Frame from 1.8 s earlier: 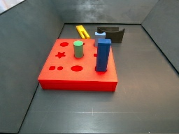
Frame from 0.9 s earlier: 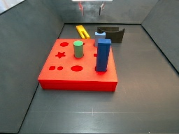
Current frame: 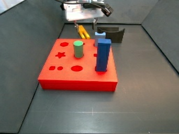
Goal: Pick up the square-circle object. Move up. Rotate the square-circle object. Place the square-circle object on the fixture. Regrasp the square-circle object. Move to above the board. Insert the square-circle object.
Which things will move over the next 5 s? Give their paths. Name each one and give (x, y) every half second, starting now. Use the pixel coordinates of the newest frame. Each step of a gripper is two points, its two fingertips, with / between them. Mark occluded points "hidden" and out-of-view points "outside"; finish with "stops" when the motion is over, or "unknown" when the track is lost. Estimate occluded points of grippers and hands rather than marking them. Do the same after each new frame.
yellow two-pronged square-circle piece: (83, 32) (83, 32) (83, 32) (83, 32) (84, 32) (84, 29) (83, 23) (81, 19) (80, 17) stops
gripper: (93, 30)/(79, 32) (89, 31)/(76, 34) (89, 32)/(76, 35) (86, 33)/(80, 35) (87, 32)/(81, 34) (88, 30)/(82, 31) (87, 24)/(80, 25) (85, 17)/(78, 19) (84, 17)/(77, 18) stops

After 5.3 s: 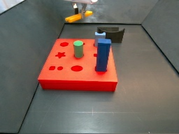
yellow two-pronged square-circle piece: (79, 17) (80, 16) (80, 16) (80, 16) (80, 16) (81, 17) (80, 17) (80, 17) (79, 20) (80, 26) (80, 30)
gripper: (83, 18)/(78, 17) (82, 18)/(79, 17) (81, 18)/(80, 16) (80, 19)/(81, 16) (79, 19)/(82, 16) (78, 18)/(83, 17) (77, 18)/(84, 17) (77, 18)/(84, 17) (77, 21)/(84, 21) (77, 28)/(84, 27) (78, 32)/(84, 31)

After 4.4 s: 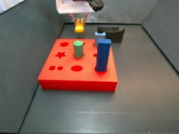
yellow two-pronged square-circle piece: (80, 25) (80, 29) (80, 33) stops
gripper: (77, 27)/(84, 26) (77, 31)/(84, 30) (78, 34)/(84, 34) (74, 33)/(89, 33) (74, 26)/(89, 25) (73, 19)/(89, 17) (73, 22)/(88, 18) (75, 22)/(86, 18) (77, 23)/(84, 18) (80, 23)/(82, 18) (83, 23)/(79, 18)

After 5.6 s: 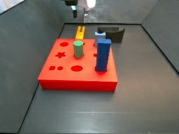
yellow two-pronged square-circle piece: (80, 33) (80, 33) (80, 33) (80, 33) (80, 33) (80, 33) (80, 31) (80, 27) (79, 21) (79, 14) (78, 5)
gripper: (86, 22)/(76, 18) (88, 21)/(74, 19) (89, 20)/(73, 20) (88, 21)/(73, 21) (88, 28)/(73, 28) (88, 33)/(74, 33) (84, 35)/(78, 35) (84, 28)/(78, 28) (85, 23)/(78, 23) (85, 15)/(77, 15) (84, 6)/(76, 6)

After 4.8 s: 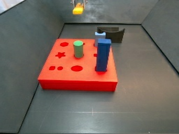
yellow two-pronged square-circle piece: (79, 9) (77, 0) (87, 3) (96, 5) (104, 6) (111, 1) (114, 1) (113, 3) (113, 14) (112, 26) (111, 28)
gripper: (84, 9)/(77, 10) (84, 0)/(76, 1) (92, 3)/(84, 3) (101, 5)/(93, 5) (109, 6)/(100, 6) (115, 4)/(106, 4) (119, 4)/(110, 4) (119, 4)/(110, 4) (117, 17)/(109, 17) (116, 30)/(108, 30) (119, 31)/(105, 31)

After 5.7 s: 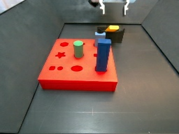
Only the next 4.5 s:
gripper: (124, 17)/(106, 16) (121, 10)/(102, 9) (110, 10)/(91, 9) (98, 19)/(80, 18) (96, 30)/(79, 26) (94, 32)/(81, 24) (93, 33)/(85, 22) (91, 33)/(88, 19) (90, 33)/(89, 18) (97, 33)/(97, 18)

